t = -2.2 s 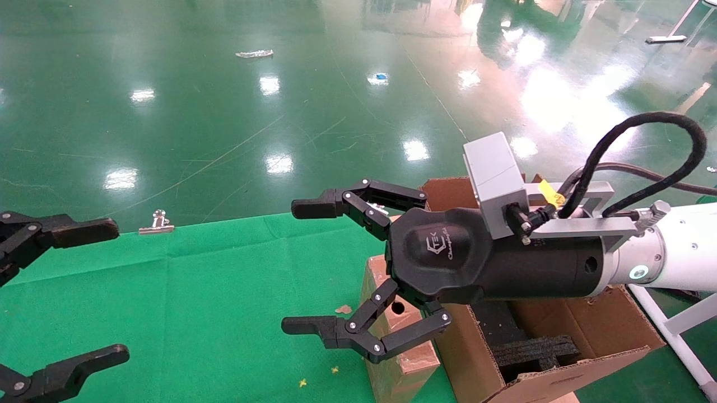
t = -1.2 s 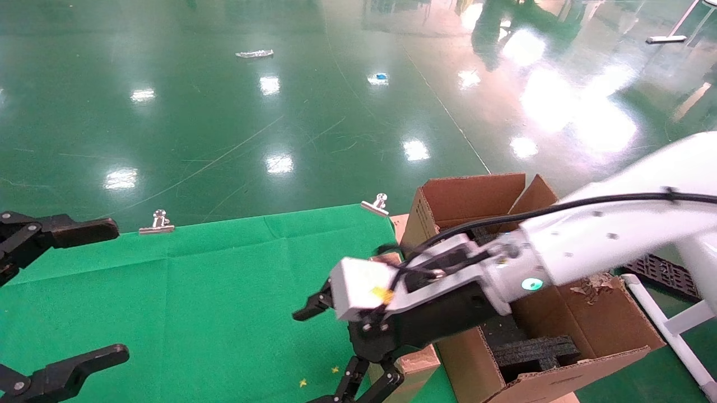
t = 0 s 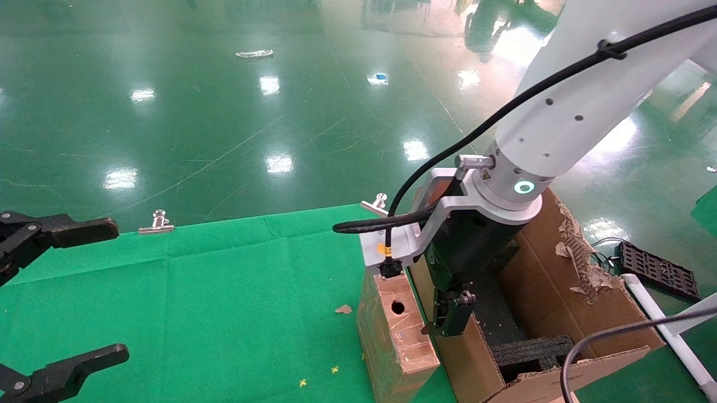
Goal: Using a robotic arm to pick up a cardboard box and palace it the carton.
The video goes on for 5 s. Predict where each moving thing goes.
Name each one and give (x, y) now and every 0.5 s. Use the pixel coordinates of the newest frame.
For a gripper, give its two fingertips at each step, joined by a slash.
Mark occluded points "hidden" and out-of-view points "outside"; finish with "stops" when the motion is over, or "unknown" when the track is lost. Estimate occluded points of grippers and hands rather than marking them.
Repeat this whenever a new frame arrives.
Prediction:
small brown cardboard box: (394, 332) (394, 332) (394, 332) (396, 332) (399, 331) (387, 244) (451, 181) (553, 188) (567, 242) (560, 268) (546, 282)
robot's left gripper: outside/(26, 283) outside/(26, 283) outside/(26, 283) outside/(26, 283) (39, 397)/(35, 289) (56, 366)/(53, 305) (62, 342)/(61, 323) (63, 336)/(62, 328) (61, 348)/(59, 317) (50, 380)/(45, 297) outside/(30, 286)
robot's right gripper: (416, 331)/(400, 277) (400, 328)/(407, 277) (378, 330)/(406, 295) (381, 339)/(409, 304) (390, 344)/(412, 315) (379, 278)/(391, 265) (461, 126)/(469, 121) (543, 180)/(552, 177) (568, 231)/(577, 229) (562, 256)/(570, 254) (541, 278)/(548, 276)

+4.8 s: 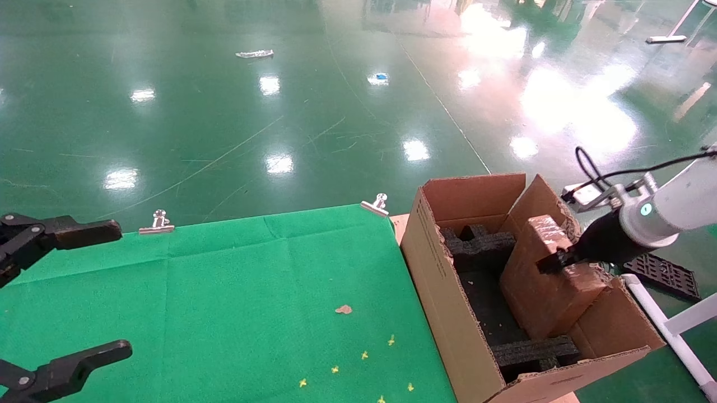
small brown cardboard box: (551, 279) (539, 287) (540, 287) (532, 294) (525, 302) (519, 308) stops
robot's left gripper: (40, 397)/(35, 289) outside/(26, 283) stops
robot's right gripper: (548, 270)/(556, 268) (537, 285)/(544, 283) (540, 286)/(549, 284) (535, 282)/(556, 276) (519, 205)/(550, 194) (511, 150)/(544, 134) (436, 176)/(461, 155) (366, 214)/(384, 181) (319, 255)/(331, 204) (299, 312)/(304, 229) (299, 334)/(301, 239)

